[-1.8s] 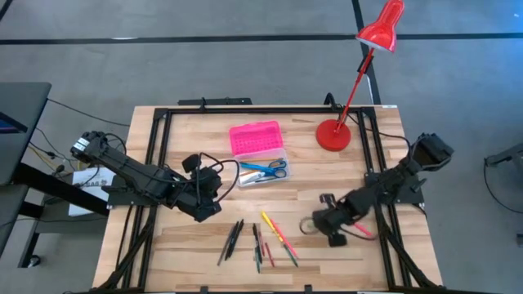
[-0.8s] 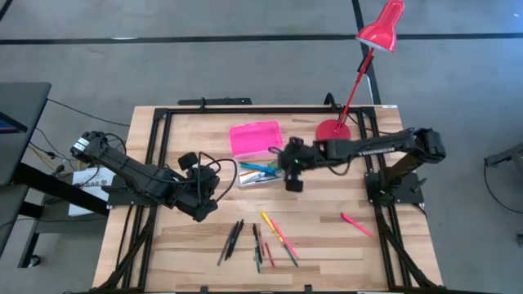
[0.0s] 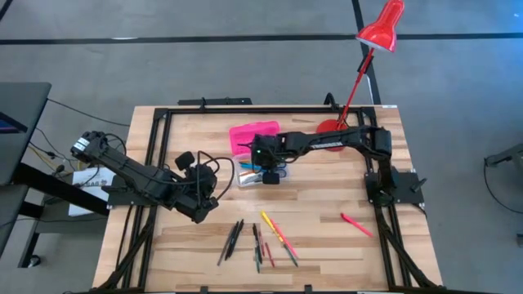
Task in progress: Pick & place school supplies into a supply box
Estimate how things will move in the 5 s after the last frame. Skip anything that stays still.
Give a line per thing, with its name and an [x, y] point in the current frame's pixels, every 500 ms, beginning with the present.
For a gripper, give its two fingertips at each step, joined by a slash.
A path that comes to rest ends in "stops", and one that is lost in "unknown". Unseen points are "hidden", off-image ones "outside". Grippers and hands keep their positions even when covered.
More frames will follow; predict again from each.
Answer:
robot's left gripper: [213, 171]/[217, 177] [213, 172]/[216, 178] [213, 175]/[216, 181] [216, 190]/[220, 196] [218, 224]/[223, 229] [222, 242]/[227, 246] [221, 243]/[226, 247] [221, 242]/[225, 247] [220, 243]/[225, 247] [216, 240]/[217, 241] [208, 224]/[208, 225]
robot's right gripper: [262, 165]/[262, 165] [261, 162]/[262, 159] [260, 162]/[260, 159] [279, 159]/[279, 156] [300, 180]/[299, 177] [310, 193]/[309, 190] stops

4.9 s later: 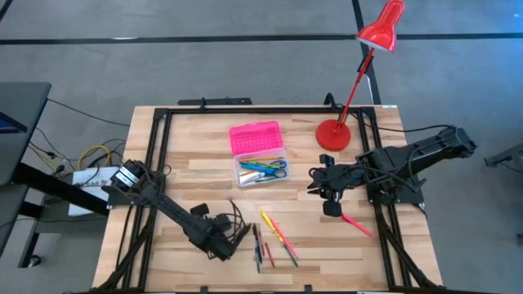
gray pen: [224, 241] [224, 234] [226, 225] [234, 205] [248, 176] [251, 166] [253, 160] stops
robot's left gripper: [207, 227]/[208, 228] [213, 220]/[213, 220] [218, 215]/[218, 215] [229, 201]/[230, 201] [251, 177]/[251, 177] [256, 157]/[256, 157] [254, 161]/[254, 162] [252, 156]/[252, 161] [259, 168]/[260, 172] [249, 175]/[249, 181] [233, 168]/[234, 174]
robot's right gripper: [308, 192]/[308, 189] [308, 192]/[308, 189] [310, 199]/[310, 196] [311, 201]/[311, 198] [310, 199]/[310, 196] [309, 202]/[309, 199] [309, 203]/[309, 200] [310, 204]/[310, 201] [338, 206]/[339, 203] [348, 221]/[348, 218] [356, 222]/[358, 220]

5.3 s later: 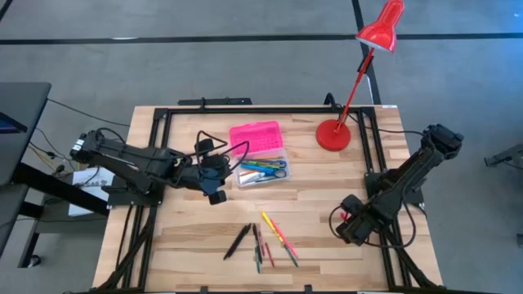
pink pen: [356, 225] [356, 225] [356, 225] [356, 225] [354, 225] [352, 224] [349, 226] [324, 223] [320, 221] stops
robot's right gripper: [353, 226]/[356, 224] [353, 230]/[360, 224] [354, 237]/[360, 233] [355, 231]/[360, 226] [351, 230]/[355, 225] [353, 225]/[355, 220] [351, 229]/[355, 225] [318, 227]/[321, 226] [314, 224]/[314, 221] [316, 226]/[315, 222] [319, 229]/[316, 220]

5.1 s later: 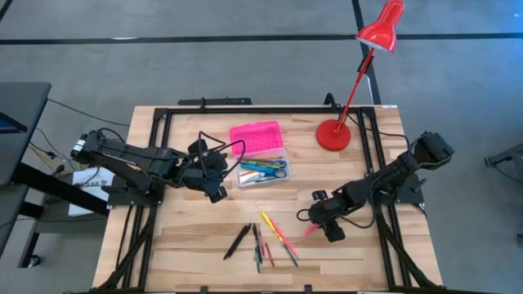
pink pen: [320, 221] [321, 219] [324, 220] [320, 218] [307, 201] [283, 176] [265, 164] [262, 162] stops
robot's left gripper: [225, 165]/[227, 171] [225, 163]/[227, 168] [225, 162]/[227, 168] [225, 163]/[227, 168] [214, 163]/[216, 168] [211, 166]/[214, 171] [210, 170]/[213, 175] [208, 171]/[211, 176] [208, 169]/[211, 174] [207, 174]/[211, 178] [217, 184]/[220, 189]
robot's right gripper: [320, 228]/[317, 219] [320, 222]/[319, 219] [325, 223]/[325, 221] [319, 218]/[320, 217] [307, 207]/[307, 206] [282, 173]/[282, 173] [262, 167]/[262, 166] [260, 166]/[261, 165] [259, 163]/[259, 158] [262, 168]/[262, 162] [268, 169]/[268, 163]

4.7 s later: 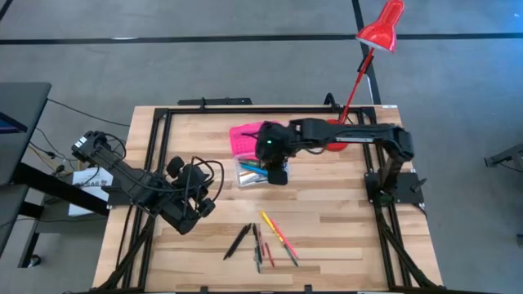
black pen: [235, 243] [235, 243] [235, 243] [235, 243] [235, 243] [235, 242] [234, 241] [231, 239] [227, 238] [223, 237] [222, 236]
robot's left gripper: [210, 175]/[214, 180] [221, 196]/[224, 200] [234, 217]/[237, 222] [235, 231]/[238, 236] [235, 238]/[238, 242] [234, 236]/[237, 240] [235, 236]/[238, 240] [233, 234]/[236, 238] [223, 234]/[225, 238] [218, 234]/[218, 236] [218, 233]/[219, 235]
robot's right gripper: [263, 169]/[263, 163] [279, 167]/[277, 160] [311, 169]/[309, 161] [329, 183]/[327, 176] [329, 187]/[328, 180] [328, 187]/[327, 181] [328, 187]/[326, 181] [328, 187]/[326, 181] [327, 188]/[326, 181] [324, 195]/[322, 189] [326, 198]/[324, 191]

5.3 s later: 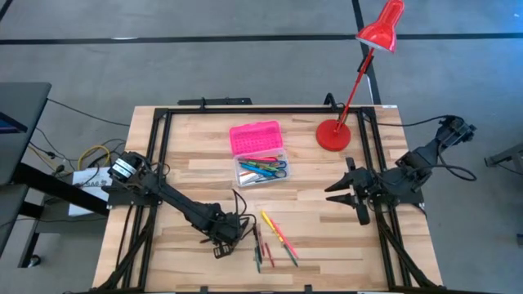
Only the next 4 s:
black pen: [221, 235] [221, 233] [221, 225] [230, 194] [245, 166] [253, 160] [255, 161] [258, 163] [259, 164]
robot's left gripper: [219, 232]/[220, 233] [220, 227]/[220, 228] [222, 221]/[222, 222] [231, 189]/[231, 190] [253, 160]/[254, 161] [265, 158]/[265, 159] [262, 157]/[263, 160] [263, 168]/[263, 172] [258, 176]/[258, 177]

